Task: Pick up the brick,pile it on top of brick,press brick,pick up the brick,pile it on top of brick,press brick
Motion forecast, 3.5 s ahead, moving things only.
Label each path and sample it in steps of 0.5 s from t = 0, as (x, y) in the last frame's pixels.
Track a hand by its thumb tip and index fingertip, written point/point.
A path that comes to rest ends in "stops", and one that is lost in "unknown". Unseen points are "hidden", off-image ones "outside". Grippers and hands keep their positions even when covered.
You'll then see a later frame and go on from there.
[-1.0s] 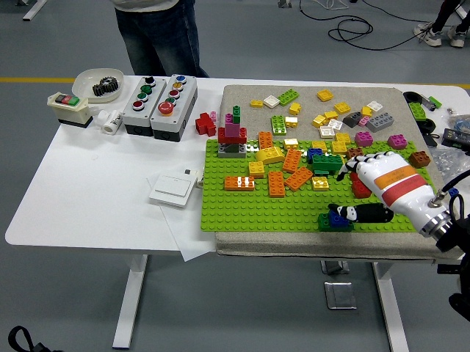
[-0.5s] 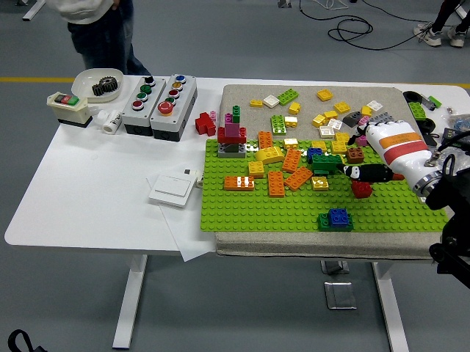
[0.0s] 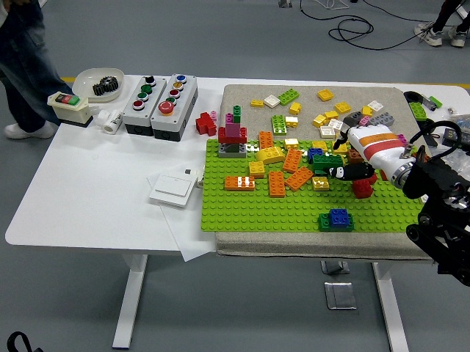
five-fingered robot hand: (325, 170)/(334, 148) (319, 168)/(330, 149) (317, 159)/(330, 142) (349, 128)/(358, 119) (416, 96)/(397, 105) (441, 92)/(410, 106) (444, 95)/(413, 110) (446, 96)/(415, 111)

